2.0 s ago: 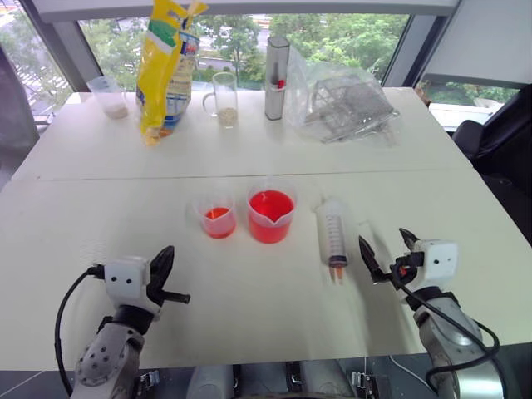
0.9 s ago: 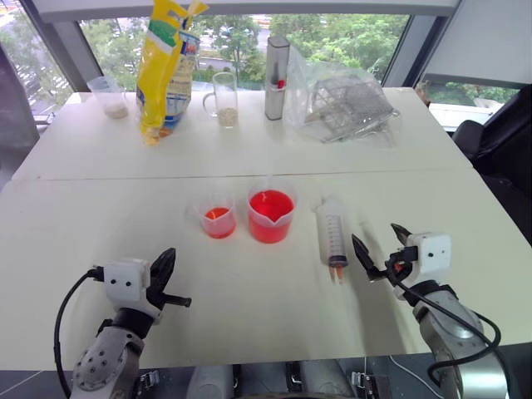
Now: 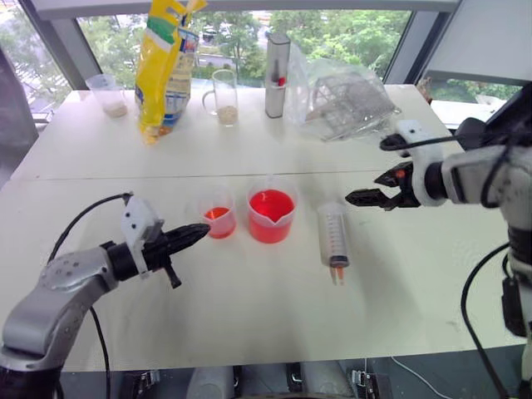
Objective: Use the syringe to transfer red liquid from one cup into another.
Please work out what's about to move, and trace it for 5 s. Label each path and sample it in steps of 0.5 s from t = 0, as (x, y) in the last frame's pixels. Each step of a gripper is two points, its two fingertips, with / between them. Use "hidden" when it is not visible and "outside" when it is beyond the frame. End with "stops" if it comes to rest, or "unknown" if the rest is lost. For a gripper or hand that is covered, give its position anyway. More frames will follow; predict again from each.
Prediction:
clear syringe with orange tip: (334, 234) (334, 234) (334, 234) (345, 223) (357, 194) (326, 98) (285, 138) (274, 157) (273, 170) (270, 172) (276, 169)
left gripper: (209, 228)/(207, 224) (218, 217)/(214, 214) (216, 213)/(213, 209) (213, 205)/(209, 202) (204, 190)/(200, 187) (198, 155)/(192, 148) (202, 150)/(191, 125) (229, 148)/(215, 112) (269, 142)/(257, 106) (265, 139)/(263, 136) (278, 157)/(272, 134)
right gripper: (345, 198)/(374, 181) (327, 223)/(352, 204) (318, 228)/(347, 216) (330, 217)/(350, 207) (338, 187)/(353, 178) (308, 86)/(333, 75) (266, 136)/(294, 121) (256, 161)/(282, 144) (256, 175)/(280, 159) (254, 177)/(278, 160) (258, 172)/(282, 155)

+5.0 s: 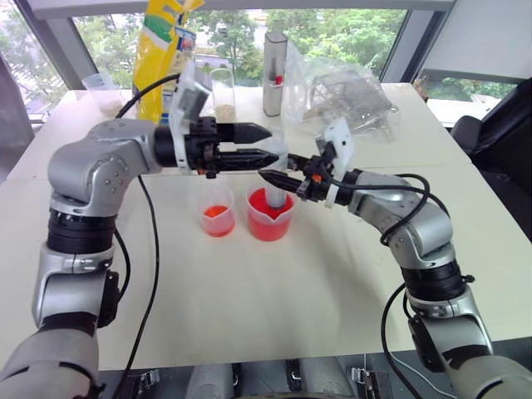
clear syringe with orange tip: (276, 169) (269, 175) (266, 176) (266, 173) (267, 168) (268, 166) (265, 167) (259, 169) (246, 151) (223, 112) (201, 151)
left gripper: (278, 157)/(272, 134) (269, 144)/(261, 124) (268, 147)/(264, 139) (269, 144)/(265, 139) (271, 137)/(268, 132) (273, 133)/(270, 128) (270, 131)/(264, 120) (260, 129)/(248, 104) (227, 129)/(210, 99) (182, 121)/(161, 93) (145, 114)/(123, 84)
right gripper: (258, 172)/(282, 155) (251, 180)/(275, 163) (250, 181)/(274, 164) (249, 179)/(274, 162) (250, 175)/(274, 159) (251, 176)/(275, 160) (248, 178)/(272, 162) (242, 182)/(265, 165) (228, 165)/(254, 147) (200, 130)/(231, 108) (184, 163)/(207, 144)

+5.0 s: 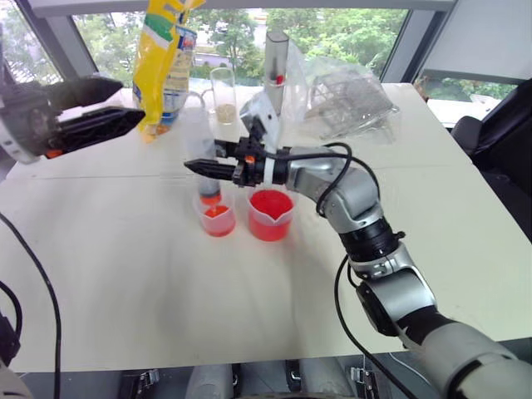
clear syringe with orange tip: (201, 151) (199, 160) (200, 161) (198, 166) (194, 164) (195, 163) (201, 157) (194, 156) (218, 128) (315, 83) (332, 164)
left gripper: (145, 114)/(123, 84) (186, 124)/(163, 96) (200, 121)/(194, 114) (198, 128)/(191, 122) (193, 129)/(187, 122) (195, 134)/(186, 125) (198, 139)/(180, 116) (168, 146)/(145, 117) (169, 181)/(150, 150) (192, 191)/(176, 158) (200, 198)/(184, 165)
right gripper: (184, 163)/(207, 144) (182, 173)/(205, 152) (183, 175)/(205, 154) (181, 180)/(202, 158) (176, 174)/(197, 152) (175, 171)/(197, 149) (181, 162)/(204, 142) (174, 163)/(200, 144) (198, 132)/(223, 114) (298, 78)/(319, 69) (314, 160)/(335, 149)

